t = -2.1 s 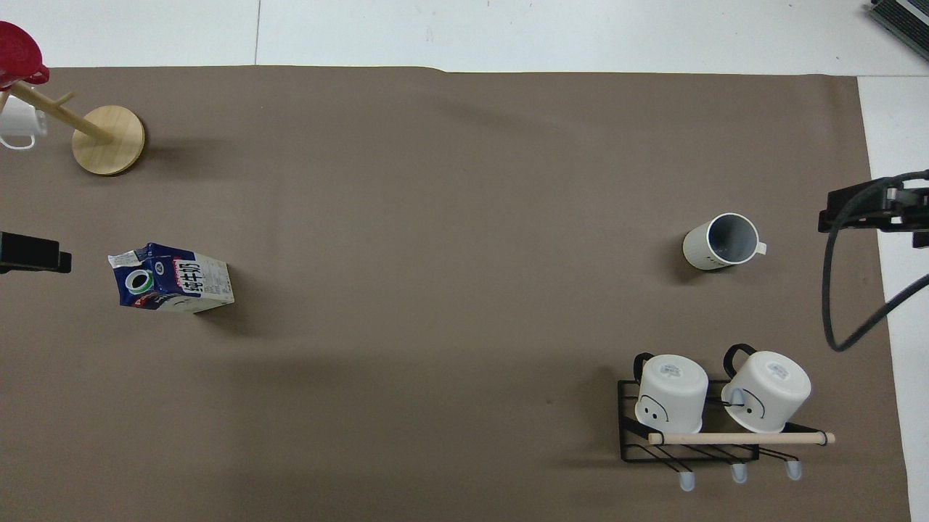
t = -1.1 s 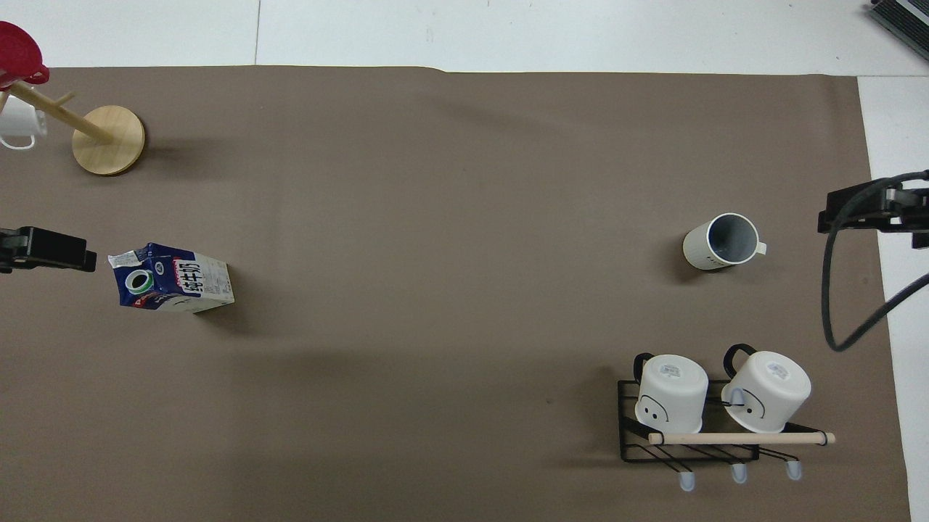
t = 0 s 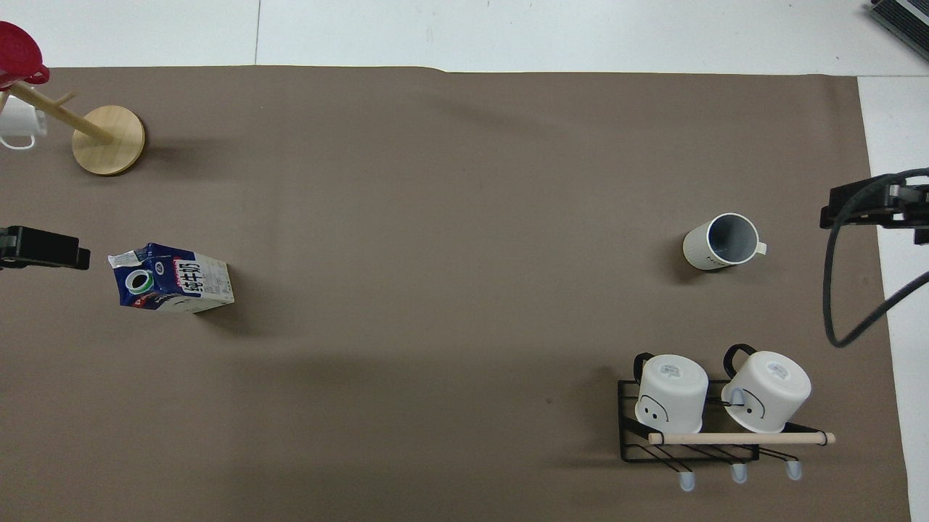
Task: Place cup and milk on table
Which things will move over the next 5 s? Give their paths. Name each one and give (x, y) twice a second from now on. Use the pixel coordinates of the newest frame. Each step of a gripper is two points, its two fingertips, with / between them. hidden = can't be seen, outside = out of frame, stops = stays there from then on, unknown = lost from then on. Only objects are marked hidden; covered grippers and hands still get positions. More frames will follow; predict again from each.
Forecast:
white cup with grey interior: (723, 241) (723, 241) (723, 241) (723, 241) (723, 241) (723, 241) (723, 241) (723, 241) (719, 240) (697, 233) hidden
robot's left gripper: (72, 258)/outside (62, 259)/outside (50, 259)/outside (52, 259)/outside (60, 258)/outside stops
robot's right gripper: (917, 233)/(829, 218) (917, 232)/(828, 217) (908, 228)/(821, 213) (898, 220)/(814, 206) (854, 222)/(779, 209) (796, 234)/(732, 223) (753, 242)/(696, 233) (732, 247)/(683, 240) (707, 245)/(700, 244) (662, 228)/(659, 228) (565, 229)/(563, 229)

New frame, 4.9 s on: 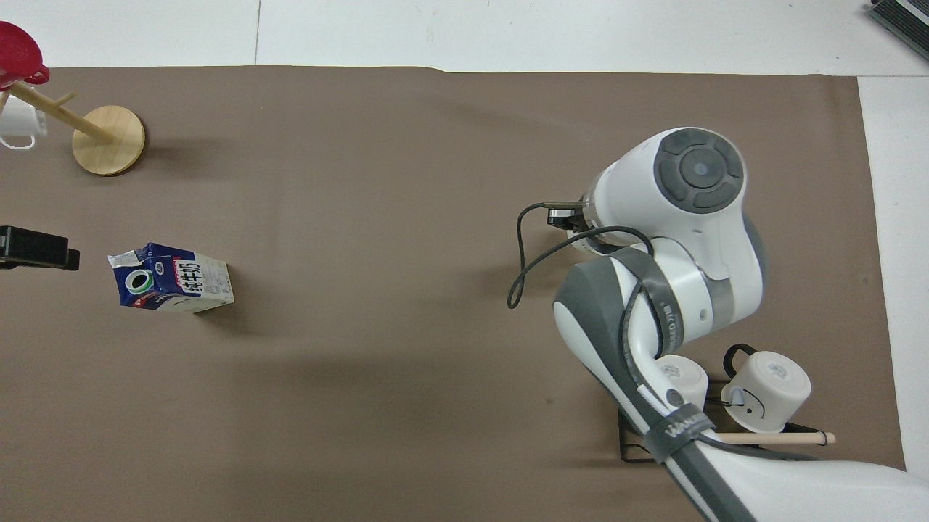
blue and white milk carton: (171, 278) (171, 278) (171, 278) (171, 278) (171, 278) (171, 278) (171, 278) (171, 278) (171, 278) (171, 277) (225, 265)
robot's left gripper: (62, 259)/outside (62, 259)/outside (62, 259)/outside (62, 259)/outside (62, 259)/outside (62, 260)/outside (69, 261)/outside (94, 251)/(16, 253) (155, 257)/(89, 260) (163, 265)/(118, 268) (191, 255)/(161, 258)
robot's right gripper: (577, 226)/(575, 226) (509, 256)/(507, 256) (482, 279)/(480, 279) (486, 283)/(466, 283) (537, 254)/(477, 245) (690, 228)/(623, 209) (847, 254)/(770, 235) (902, 259)/(816, 239) stops

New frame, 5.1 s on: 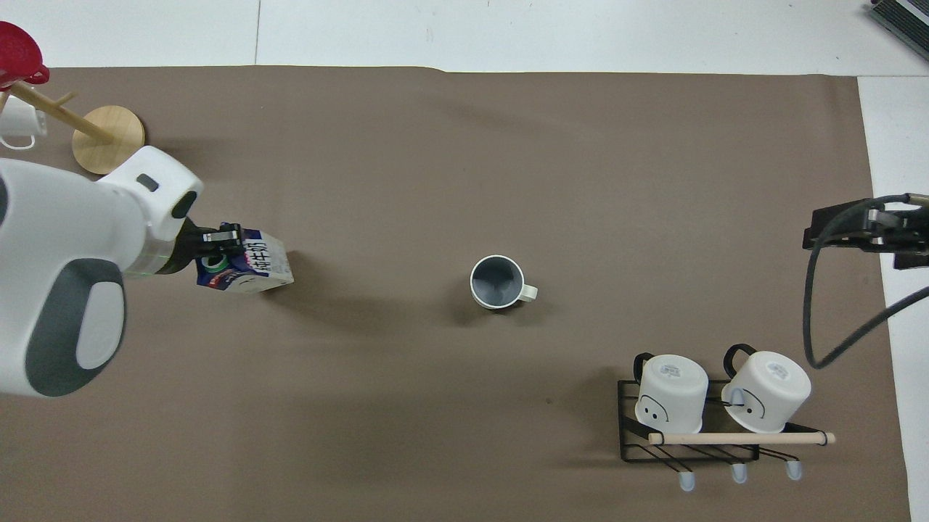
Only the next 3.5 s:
blue and white milk carton: (242, 261) (356, 283) (393, 289) stops
robot's left gripper: (234, 245)/(205, 250) (362, 271)/(332, 275) (400, 276)/(371, 279) (401, 277)/(372, 281) (406, 271)/(341, 279) (241, 250)/(162, 251) (154, 258)/(73, 256) (113, 264)/(32, 260)

